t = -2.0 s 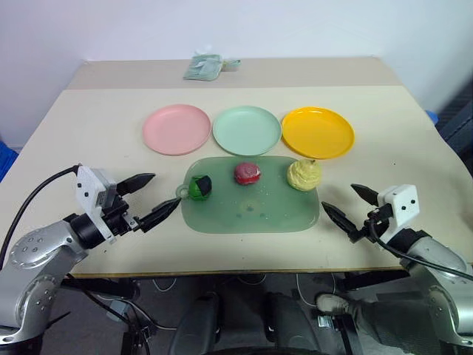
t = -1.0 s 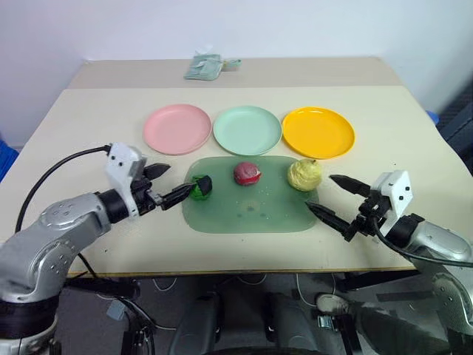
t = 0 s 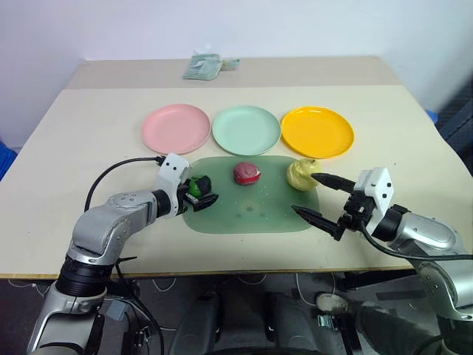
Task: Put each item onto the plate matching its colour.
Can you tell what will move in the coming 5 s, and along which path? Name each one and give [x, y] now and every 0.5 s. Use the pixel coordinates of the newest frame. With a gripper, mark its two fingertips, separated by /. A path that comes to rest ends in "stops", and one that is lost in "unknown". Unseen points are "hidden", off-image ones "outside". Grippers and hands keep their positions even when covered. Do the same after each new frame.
green and black toy fruit: [200, 188] [203, 187] [209, 127] [236, 126] [234, 130] [232, 133] stops
dark red round fruit: [247, 173] [247, 173] [249, 173] [247, 173] [247, 173] [247, 173] [247, 173] [246, 168] [242, 156] [216, 136] [186, 136]
left gripper: [194, 180]/[219, 195] [200, 180]/[219, 192] [207, 121]/[224, 131] [230, 118]/[246, 122] [227, 121]/[252, 124] [224, 131]/[251, 139] [228, 150]/[246, 172] [235, 157]/[250, 178] [234, 150]/[248, 162] [211, 133]/[226, 141] [189, 134]/[210, 145]
right gripper: [310, 175]/[290, 205] [309, 174]/[292, 208] [330, 106]/[299, 129] [321, 106]/[290, 124] [321, 119]/[292, 141] [322, 128]/[293, 152] [331, 154]/[303, 177] [341, 179]/[314, 204] [342, 178]/[315, 204] [338, 174]/[311, 199] [326, 165]/[300, 189]

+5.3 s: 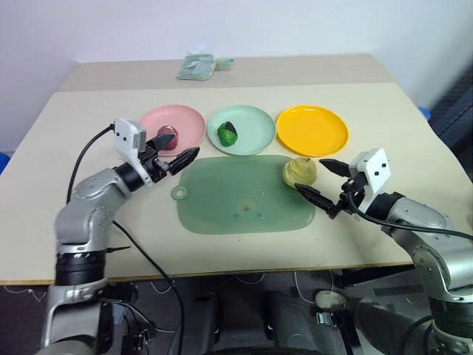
yellow pear: [300, 173] [302, 168] [296, 172] [285, 186] [281, 186] [272, 187] [260, 187] [248, 187] [242, 185] [239, 184] [238, 184]
left gripper: [175, 135]/[200, 147] [188, 165]/[204, 195] [194, 177]/[206, 213] [195, 174]/[209, 210] [197, 174]/[211, 209] [195, 179]/[209, 214] [191, 187]/[204, 223] [188, 195]/[199, 232] [185, 201]/[197, 239] [182, 211]/[195, 248] [179, 216]/[192, 251]
right gripper: [319, 160]/[294, 183] [312, 151]/[290, 173] [305, 152]/[284, 174] [292, 166]/[275, 188] [287, 169]/[274, 185] [285, 171]/[273, 184] [287, 173]/[273, 183] [288, 175]/[272, 182] [272, 177]/[256, 187] [258, 178]/[241, 191] [250, 177]/[232, 190]

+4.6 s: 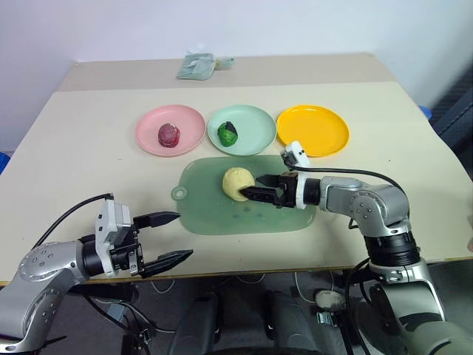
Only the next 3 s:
yellow pear: [239, 184] [237, 184] [232, 184] [281, 110] [310, 118] [305, 122] [303, 121]
left gripper: [180, 214]/[194, 251] [178, 216]/[191, 251] [179, 216]/[194, 251] [184, 200]/[202, 231] [187, 172]/[213, 197] [182, 160]/[210, 184] [168, 159]/[193, 188]
right gripper: [256, 178]/[239, 191] [249, 177]/[231, 190] [242, 176]/[225, 190] [290, 106]/[270, 115] [313, 109]/[296, 120] [321, 110]/[298, 124] [353, 155]/[327, 178]

